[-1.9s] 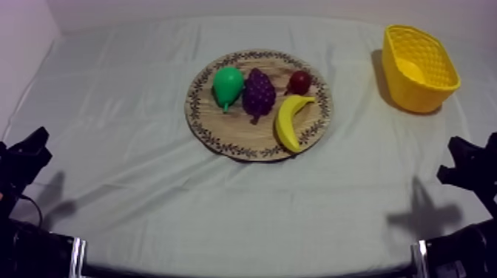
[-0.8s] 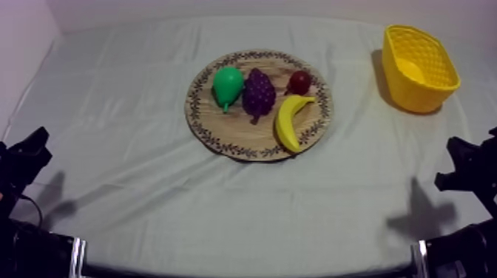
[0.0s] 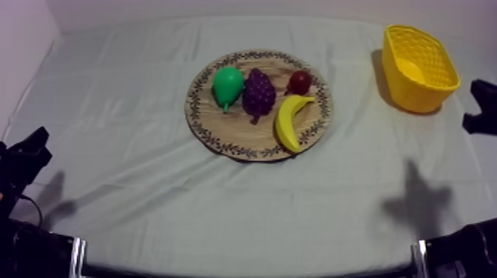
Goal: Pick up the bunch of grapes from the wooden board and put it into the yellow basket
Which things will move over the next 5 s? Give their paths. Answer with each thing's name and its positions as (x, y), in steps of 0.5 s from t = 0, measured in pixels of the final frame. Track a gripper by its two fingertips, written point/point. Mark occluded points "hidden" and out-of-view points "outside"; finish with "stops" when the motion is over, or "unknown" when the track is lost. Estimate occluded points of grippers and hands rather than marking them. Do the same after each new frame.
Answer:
robot's right gripper: (476, 90)/(476, 90) (471, 19)/(471, 19) outside outside outside outside outside outside outside (274, 9)/(275, 9) (246, 23)/(289, 17)

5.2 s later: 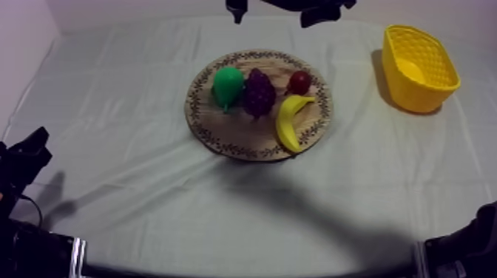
purple grape bunch: (259, 94) (259, 94) (259, 94) (259, 94) (259, 94) (259, 95) (261, 94) (267, 91) (286, 79) (336, 61) (394, 41)
robot's right gripper: (233, 31)/(298, 19) (237, 39)/(301, 27) (236, 67)/(292, 53) (231, 90)/(280, 76) (234, 95)/(279, 82) (235, 97)/(279, 84) (243, 97)/(273, 88) (245, 96)/(273, 87) (258, 79)/(289, 68) (301, 74)/(333, 60) (369, 31)/(401, 27)

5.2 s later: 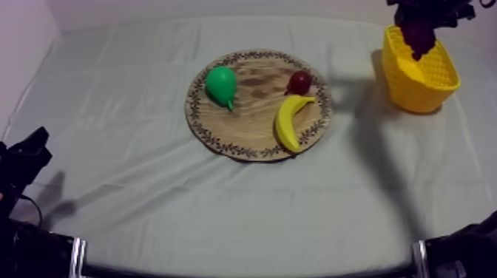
purple grape bunch: (418, 33) (426, 40) (434, 46) (428, 59) (423, 66) (418, 68) (412, 70) (406, 71) stops
robot's right gripper: (393, 22)/(424, 21) (415, 26)/(443, 30) (416, 39)/(441, 44) (409, 54)/(433, 58) (402, 61)/(429, 64) (404, 52)/(443, 58) (418, 57)/(449, 61) (431, 67)/(446, 69) (446, 104)/(447, 104) (461, 137)/(461, 137) (471, 130)/(471, 130)

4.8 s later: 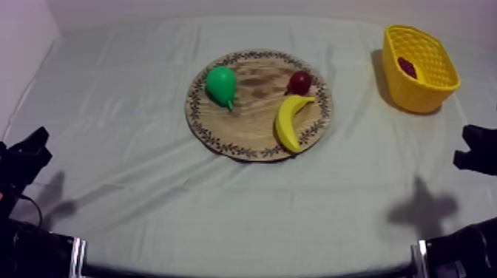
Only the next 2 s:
robot's right gripper: (468, 133)/(468, 133) (473, 131)/(473, 131) (460, 149)/(460, 149) (464, 146)/(465, 146) unknown

